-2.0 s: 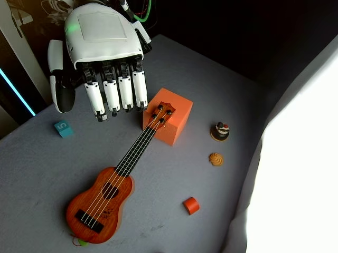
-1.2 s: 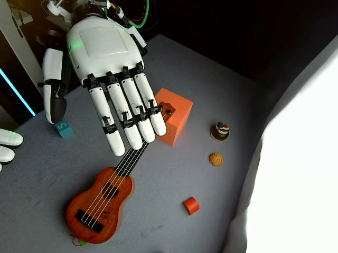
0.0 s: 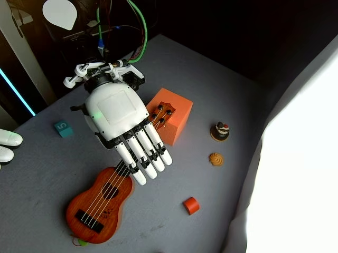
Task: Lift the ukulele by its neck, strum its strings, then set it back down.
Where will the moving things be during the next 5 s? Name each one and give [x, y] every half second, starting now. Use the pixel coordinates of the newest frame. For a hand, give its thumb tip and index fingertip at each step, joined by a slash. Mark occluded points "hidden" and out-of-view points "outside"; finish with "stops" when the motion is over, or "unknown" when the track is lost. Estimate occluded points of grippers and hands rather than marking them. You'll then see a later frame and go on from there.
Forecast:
wooden ukulele: [114, 182] [114, 182] [114, 182] [114, 182] [114, 182] [112, 181] [104, 178] [90, 171] [80, 171] [82, 166] [80, 164]
right robot hand: [108, 146]/[143, 183] [116, 153]/[149, 189] [124, 158]/[157, 190] [127, 158]/[160, 190] [128, 158]/[158, 188] [126, 156]/[145, 176] [120, 152]/[133, 168] [110, 144]/[120, 159] [107, 138]/[116, 157] [110, 135]/[119, 152] [108, 134]/[117, 152]
left robot hand: [0, 113]/[20, 140] [0, 112]/[20, 138] [0, 111]/[20, 137] [0, 110]/[20, 136] [0, 110]/[20, 136] [0, 111]/[19, 138] [0, 121]/[14, 151] [0, 145]/[0, 187] [0, 136]/[35, 176] [9, 133]/[67, 178] [13, 130]/[69, 174]

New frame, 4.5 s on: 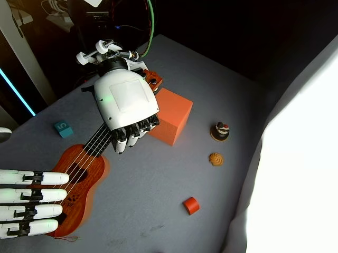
wooden ukulele: [82, 166] [80, 164] [78, 162] [74, 161] [72, 161] [72, 162] [77, 161] [83, 160] [85, 161] [84, 164] [83, 167]
right robot hand: [110, 135]/[119, 152] [108, 134]/[117, 152] [106, 132]/[114, 151] [105, 132]/[113, 152] [105, 132]/[113, 152] [103, 132]/[111, 152] [103, 130]/[114, 148] [104, 127]/[116, 145] [104, 129]/[115, 145] [102, 133]/[113, 149] [100, 137]/[111, 152]
left robot hand: [9, 133]/[67, 178] [13, 130]/[69, 174] [17, 127]/[72, 170] [11, 123]/[65, 166] [0, 124]/[48, 164] [0, 129]/[29, 169] outside outside outside outside [0, 132]/[2, 158]

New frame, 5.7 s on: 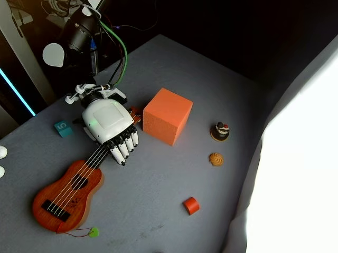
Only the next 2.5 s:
wooden ukulele: [82, 177] [80, 181] [78, 185] [76, 189] stops
right robot hand: [100, 146]/[123, 164] [86, 150]/[118, 171] [72, 153]/[113, 178] [58, 157]/[108, 184] [60, 142]/[105, 157] [46, 129]/[90, 142]

